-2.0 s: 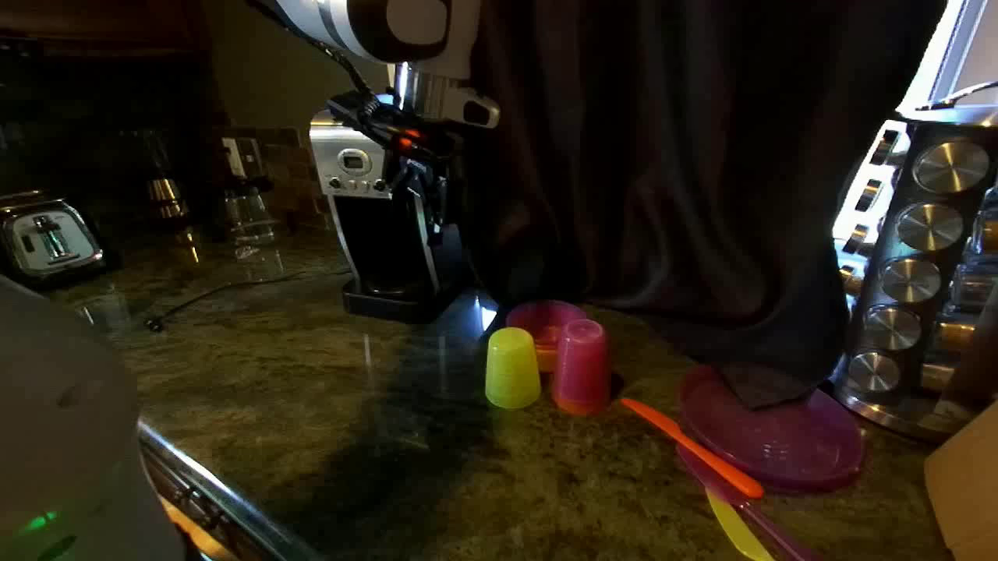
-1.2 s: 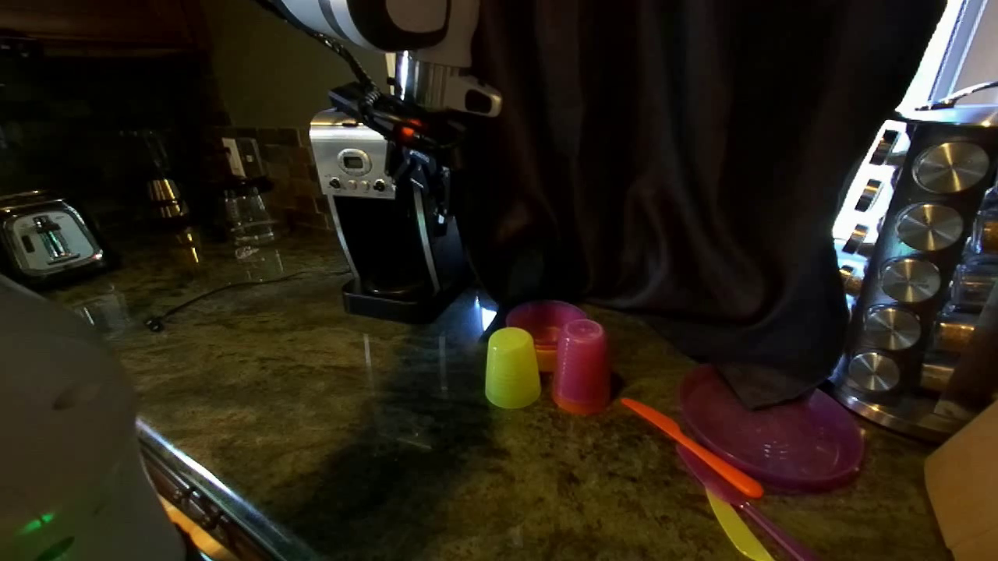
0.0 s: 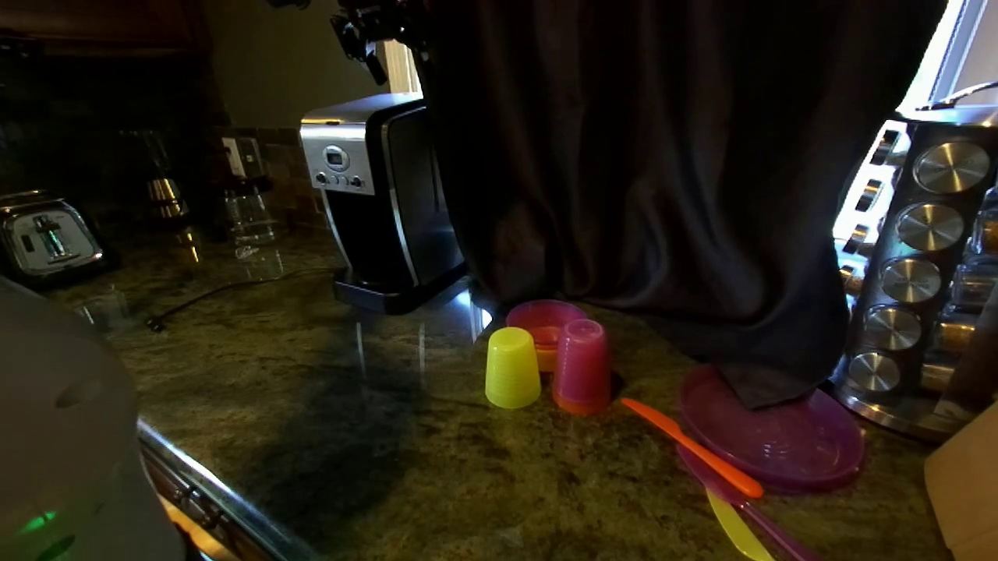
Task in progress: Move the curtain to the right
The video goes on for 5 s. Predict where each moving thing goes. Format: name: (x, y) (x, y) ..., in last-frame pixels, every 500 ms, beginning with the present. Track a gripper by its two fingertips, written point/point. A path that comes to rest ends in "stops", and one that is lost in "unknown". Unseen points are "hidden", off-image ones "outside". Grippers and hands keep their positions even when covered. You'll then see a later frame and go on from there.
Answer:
black robot gripper: (382, 84)/(429, 69) (411, 99)/(456, 94) (370, 68)/(418, 52) (340, 20)/(385, 5) (343, 20)/(388, 5) (343, 20)/(388, 5) outside outside outside outside outside

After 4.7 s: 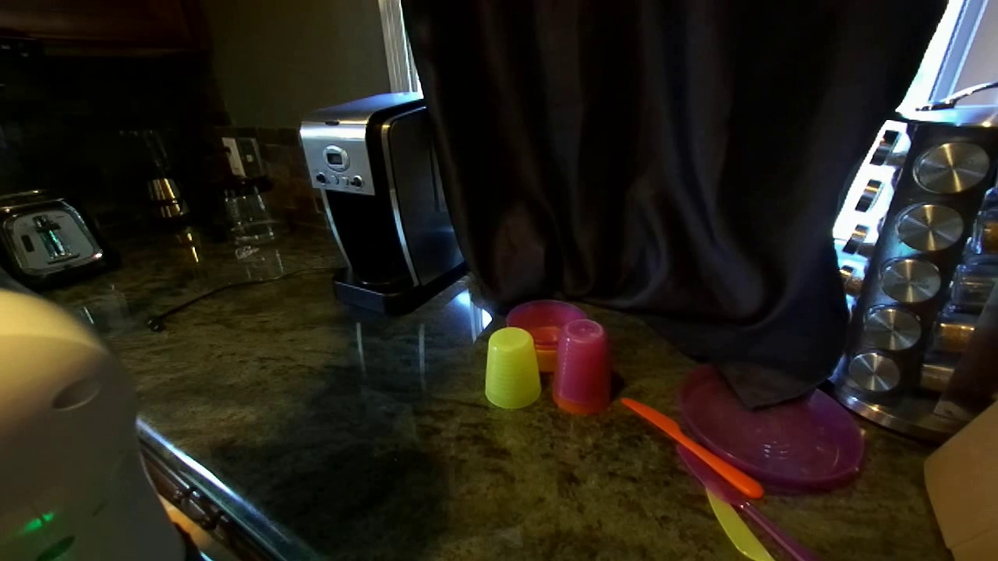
black curtain: (664, 175) (664, 175) (667, 175) (671, 176) (681, 178) (693, 180) (705, 182) (712, 185) (721, 186) (746, 199) (767, 210)

